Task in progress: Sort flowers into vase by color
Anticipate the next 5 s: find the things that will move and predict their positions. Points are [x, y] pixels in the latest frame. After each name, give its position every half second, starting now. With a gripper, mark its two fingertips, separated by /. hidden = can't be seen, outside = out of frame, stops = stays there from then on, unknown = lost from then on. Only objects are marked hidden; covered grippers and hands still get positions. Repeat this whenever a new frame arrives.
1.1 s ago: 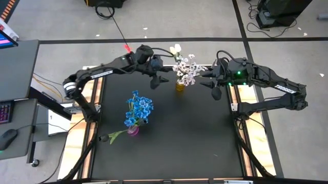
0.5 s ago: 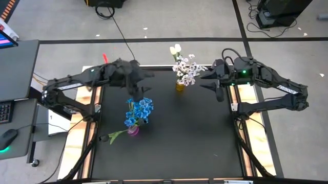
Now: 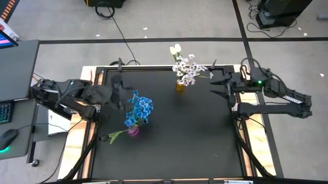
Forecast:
left gripper: [134, 89]/[132, 103] [120, 90]/[120, 103] [123, 96]/[122, 107] [126, 100]/[125, 112] [127, 102]/[126, 113] stops
right gripper: [210, 83]/[210, 91] [221, 87]/[221, 95] [216, 95]/[217, 103] [223, 91]/[223, 99] [215, 93]/[215, 99] [207, 93]/[206, 100] [204, 95]/[203, 101] stops

